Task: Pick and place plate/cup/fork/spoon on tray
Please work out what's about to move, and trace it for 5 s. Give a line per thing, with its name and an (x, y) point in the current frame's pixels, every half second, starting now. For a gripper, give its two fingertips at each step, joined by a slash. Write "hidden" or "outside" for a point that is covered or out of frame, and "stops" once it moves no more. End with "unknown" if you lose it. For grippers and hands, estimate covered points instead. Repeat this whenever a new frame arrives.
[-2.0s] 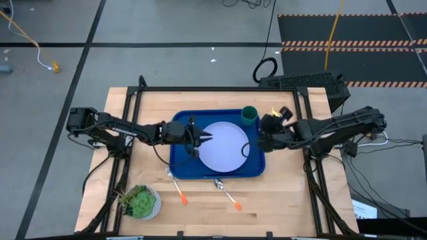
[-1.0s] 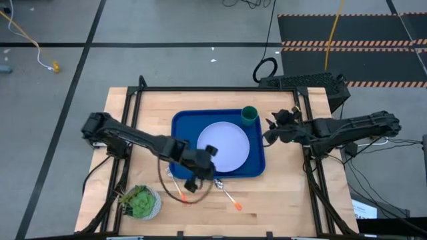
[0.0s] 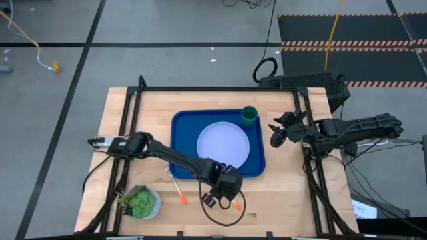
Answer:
spoon with orange handle: (228, 194) (228, 194) (228, 194) (228, 194) (228, 194) (228, 193) (226, 194) (223, 194) (219, 189) (213, 185) hidden
robot's left gripper: (229, 189)/(225, 194) (231, 194)/(227, 199) (229, 191)/(225, 196) (228, 192)/(224, 198) (227, 193)/(224, 198) (225, 196)/(224, 197) (224, 198)/(223, 198) (221, 197)/(221, 197) (216, 188)/(216, 188) (209, 178)/(209, 178) (203, 170)/(203, 170)

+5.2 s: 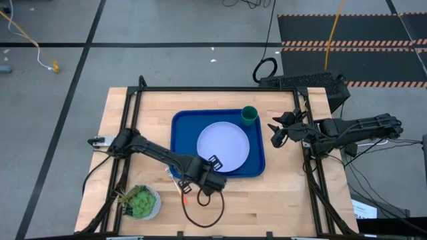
spoon with orange handle: hidden hidden (214, 186) (206, 175) (200, 166) (196, 162) (197, 154) (193, 152) (192, 148) stops
robot's left gripper: (204, 175)/(204, 175) (224, 188)/(224, 188) (213, 182)/(213, 182) (211, 176)/(211, 176) (198, 167)/(198, 167) (194, 161)/(194, 161) (195, 152)/(195, 152) (191, 149)/(191, 149) (190, 143)/(190, 143) (187, 147)/(187, 147) (191, 146)/(191, 146)

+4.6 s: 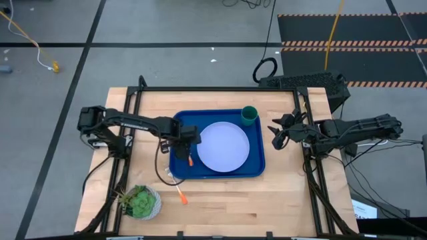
robot's left gripper: (186, 147)/(186, 147) (191, 145)/(190, 146) stops

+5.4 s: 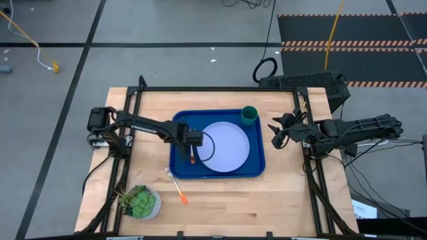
robot's left gripper: (184, 138)/(185, 143) (184, 125)/(184, 131) (185, 129)/(185, 135) (186, 129)/(186, 134) (183, 126)/(183, 131) (176, 134)/(176, 139) (183, 163)/(180, 168) (185, 184)/(180, 188) (182, 185)/(177, 189) (184, 184)/(179, 187) (190, 187)/(187, 193)

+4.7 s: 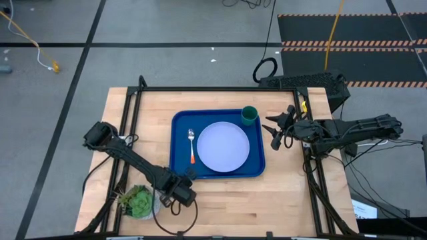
succulent plant in white pot: (140, 202) (141, 202) (141, 202) (141, 202) (141, 202) (141, 202) (140, 203) (136, 207) (134, 211) stops
robot's left gripper: (189, 186)/(184, 191) (186, 183)/(185, 189) (192, 182)/(196, 186) (205, 184)/(209, 188) (184, 178)/(187, 183) (170, 179)/(172, 184) (165, 190)/(168, 195) (160, 201)/(165, 205) (167, 196)/(170, 200) (168, 188)/(170, 194) (177, 184)/(176, 190)
robot's right gripper: (262, 125)/(266, 118) (262, 125)/(266, 118) (262, 125)/(266, 118) (262, 124)/(265, 117) (262, 120)/(265, 113) (262, 121)/(266, 114) (262, 118)/(266, 111) (262, 113)/(266, 106) (261, 116)/(265, 109) (263, 121)/(267, 115) (262, 117)/(266, 110)

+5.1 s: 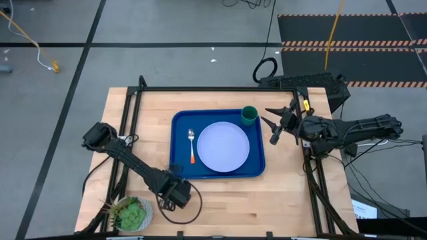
fork with orange handle: hidden hidden (177, 186) (178, 188) (179, 191) hidden (197, 158) (198, 157) (198, 156) stops
robot's left gripper: (178, 184)/(176, 190) (178, 183)/(174, 188) (179, 182)/(175, 187) (175, 186)/(174, 187) (175, 188)/(175, 188) (187, 170)/(187, 170) (194, 155)/(194, 156) (196, 157)/(196, 157) (195, 154)/(195, 154) stops

